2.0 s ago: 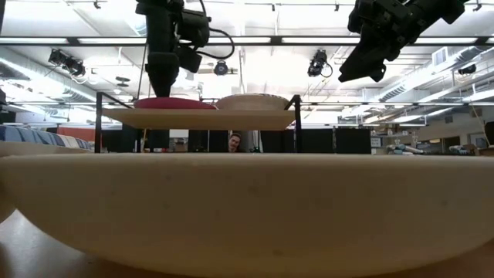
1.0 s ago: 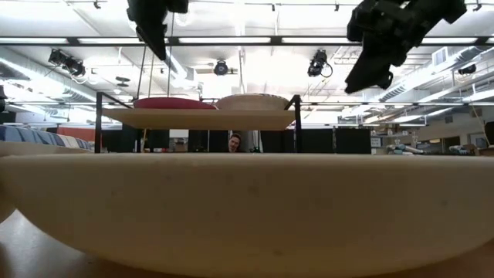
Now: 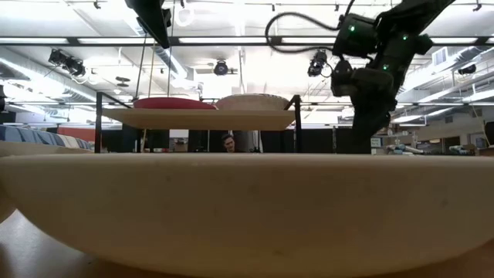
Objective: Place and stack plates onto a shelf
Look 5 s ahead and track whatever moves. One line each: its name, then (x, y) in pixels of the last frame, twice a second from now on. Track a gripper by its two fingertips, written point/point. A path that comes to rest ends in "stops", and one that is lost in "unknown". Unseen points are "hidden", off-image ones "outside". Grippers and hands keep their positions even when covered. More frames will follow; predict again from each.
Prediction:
blue-patterned paper bowl: hidden hidden hidden (357, 172) (354, 163) (350, 127) (317, 27) (264, 0) (258, 36) (257, 63) (257, 90)
robot's left gripper: (167, 48)/(165, 42) (167, 48)/(166, 42) (168, 48)/(167, 42) (168, 48)/(167, 41) (145, 29)/(142, 20) (117, 35)/(110, 24) (119, 80)/(112, 71) (127, 72)/(119, 63) stops
robot's right gripper: (352, 144)/(355, 149) (360, 167)/(362, 171) (361, 172)/(362, 174) (361, 173)/(361, 173) (349, 156)/(349, 156) (345, 121)/(345, 121) (317, 50)/(317, 50) (275, 13)/(275, 13) (279, 46)/(279, 46) (271, 85)/(271, 85) (278, 93)/(278, 93)

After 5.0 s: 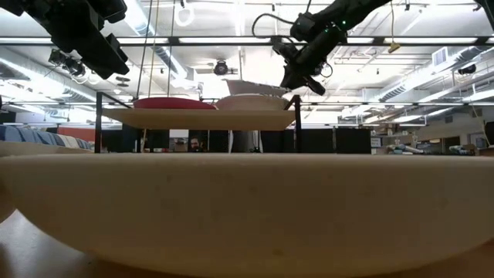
robot's right gripper: (278, 93)/(278, 93) (279, 95)/(280, 95) (278, 94)/(281, 96) (271, 87)/(279, 95) (268, 85)/(277, 93) (275, 88)/(283, 95) (274, 82)/(282, 90) (276, 89)/(284, 95) (279, 92)/(279, 92) (276, 89)/(276, 89) (274, 88)/(274, 88)

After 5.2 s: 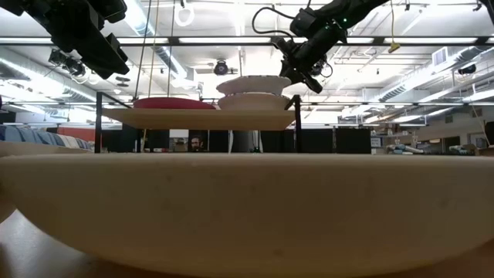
blue-patterned paper bowl: (254, 86) (255, 95) stops
blue-patterned paper bowl: (19, 168) (19, 168) (19, 168) (19, 168) (19, 168) (19, 168) (19, 168) (19, 167) (19, 164) (15, 166) (14, 153)
robot's left gripper: (127, 71)/(120, 62) (127, 71)/(120, 62) (127, 71)/(120, 62) (119, 69)/(113, 56) (61, 80)/(55, 61) outside outside outside outside outside outside
robot's right gripper: (274, 88)/(274, 88) (273, 87)/(276, 90) (276, 90)/(284, 96) (280, 88)/(287, 94) (291, 55)/(297, 62) (286, 26)/(288, 37) (286, 33)/(286, 47) (295, 15)/(290, 32) stops

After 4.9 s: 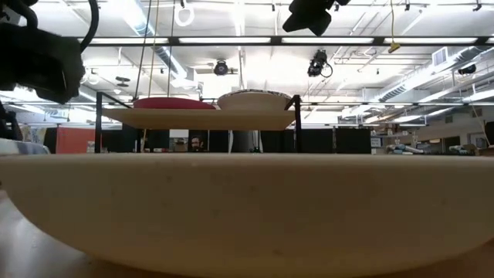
blue-patterned paper bowl: (2, 167) (65, 97) (129, 28) (177, 0) (214, 1) (250, 25) (256, 71) (253, 85) (253, 90) (253, 92) (254, 95)
robot's left gripper: outside outside outside (182, 29)/(182, 29) (196, 12)/(196, 12) (226, 40)/(226, 40) (231, 82)/(231, 82) (226, 94)/(226, 93) (227, 93)/(228, 92) (224, 97)/(230, 87) (222, 94)/(228, 84)
robot's right gripper: (293, 13)/(288, 30) (293, 13)/(288, 30) (302, 15)/(295, 33) (304, 13)/(296, 31) stops

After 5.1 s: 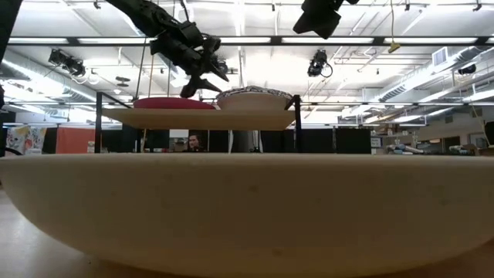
purple plate: hidden hidden hidden hidden hidden hidden hidden hidden hidden (397, 141) (314, 79)
cream plate: (256, 212) (256, 212) (256, 212) (256, 212) (256, 212) (256, 212) (254, 212) (250, 212) stops
robot's left gripper: (222, 91)/(228, 81) (212, 56)/(216, 45) (212, 5)/outside outside (249, 21)/(248, 8) (255, 33)/(254, 22) (255, 33)/(255, 22) (254, 32)/(254, 20) outside (132, 48)/(134, 45) (165, 56)/(169, 49)
robot's right gripper: (306, 12)/(299, 31) (329, 23)/(321, 40) (354, 29)/(346, 41) (381, 75)/(372, 80) (414, 126)/(402, 131) (416, 139)/(403, 144) (431, 170)/(416, 173) (431, 183)/(422, 184) (426, 179)/(425, 179) (375, 130)/(375, 130) (313, 74)/(313, 74)

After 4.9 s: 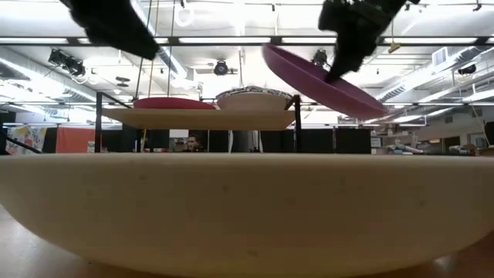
purple plate: (324, 82) (275, 66) (256, 43) (254, 34) (254, 36) (249, 37) (248, 35) (242, 32) (226, 30) (211, 28) (190, 46)
robot's left gripper: (156, 59)/(160, 52) (188, 44)/(193, 35) (198, 44)/(205, 35) (208, 36)/(216, 27) (211, 40)/(215, 36) (207, 40)/(210, 38) (205, 38)/(207, 37) (206, 34)/(207, 34) (203, 28)/(203, 28) (180, 32)/(180, 31) (162, 48)/(162, 48)
robot's right gripper: (326, 82)/(326, 83) (299, 66)/(299, 66) (293, 46)/(294, 46) (293, 36)/(293, 36) (293, 35)/(294, 36) (290, 34)/(292, 36) (284, 30)/(287, 34) (278, 18)/(281, 28) outside/(297, 0) outside outside/(311, 6)

